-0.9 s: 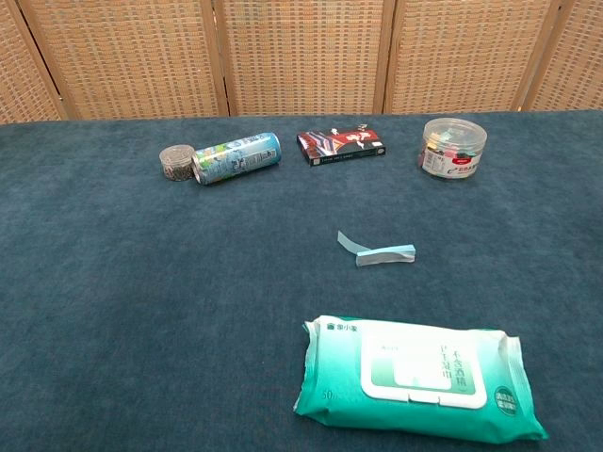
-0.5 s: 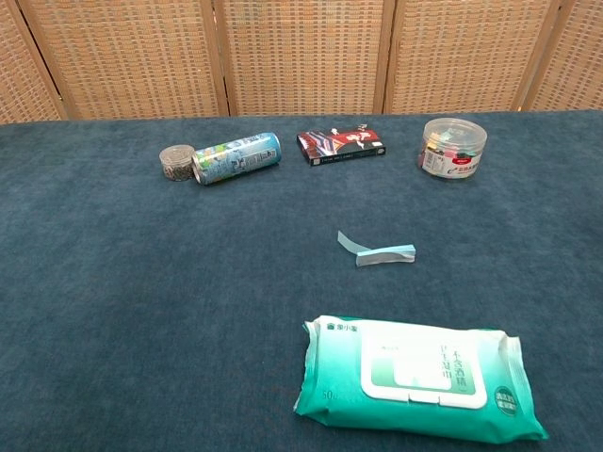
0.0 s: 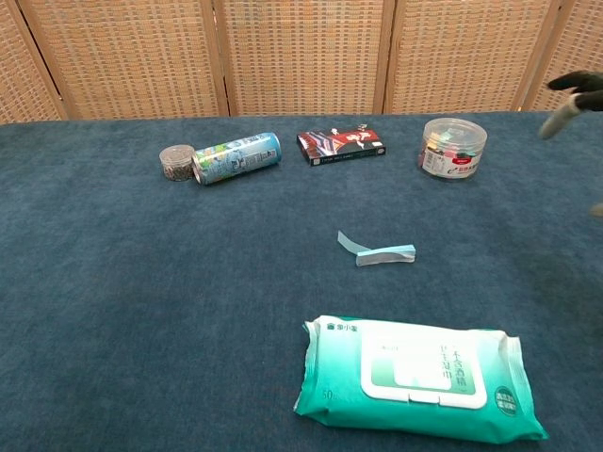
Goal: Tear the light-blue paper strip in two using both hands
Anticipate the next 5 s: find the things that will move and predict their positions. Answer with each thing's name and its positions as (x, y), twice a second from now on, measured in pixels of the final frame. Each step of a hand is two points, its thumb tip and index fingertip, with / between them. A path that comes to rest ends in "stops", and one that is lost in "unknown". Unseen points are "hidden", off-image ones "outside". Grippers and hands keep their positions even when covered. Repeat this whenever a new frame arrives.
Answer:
narrow light-blue paper pad: (385, 255) (385, 255) (385, 255) (385, 255) (385, 255) (389, 259) (377, 249) (351, 203) (324, 190) (308, 184) (309, 179)
light-blue paper strip: (353, 246) (353, 246) (353, 246) (353, 246) (353, 246) (356, 249) (344, 238) (316, 190) (286, 176) (269, 170) (271, 165)
left robot hand: outside outside outside outside outside outside outside (0, 105)/(19, 39) (153, 149)/(182, 92) (207, 162)/(226, 116) (231, 155)/(244, 129)
right robot hand: (591, 211)/(543, 137) (431, 231)/(411, 193) (407, 242)/(395, 228) (408, 255)/(396, 242) (406, 259)/(396, 246) (405, 259)/(403, 252) (395, 250)/(393, 244) (370, 206)/(367, 199) (345, 193)/(342, 185) (328, 187)/(325, 178) (329, 182)/(327, 173)

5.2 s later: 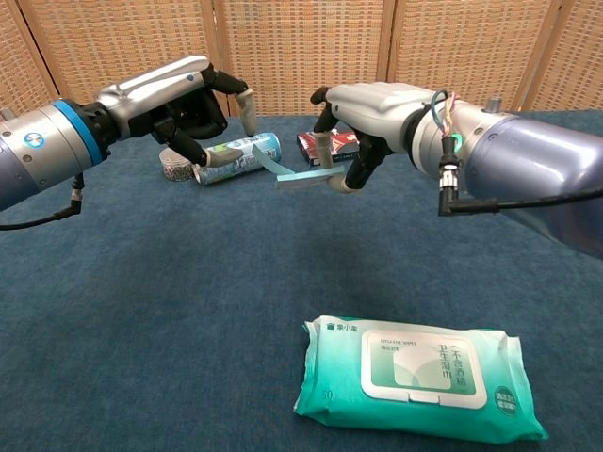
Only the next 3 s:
narrow light-blue paper pad: (310, 177) (316, 169) (320, 167) (322, 166) (328, 161) (341, 173) (354, 214)
light-blue paper strip: (271, 164) (276, 155) (282, 152) (284, 152) (278, 150) (230, 167) (142, 216)
left robot hand: (241, 153)/(251, 134) (262, 153)/(265, 138) (270, 147)/(274, 142) (275, 148)/(278, 142) (265, 147)/(268, 142) (204, 145)/(212, 115) (89, 147)/(112, 58)
right robot hand: (330, 181)/(328, 171) (334, 173)/(333, 165) (340, 170)/(338, 162) (341, 170)/(339, 161) (347, 165)/(344, 155) (370, 161)/(360, 131) (406, 166)/(380, 85)

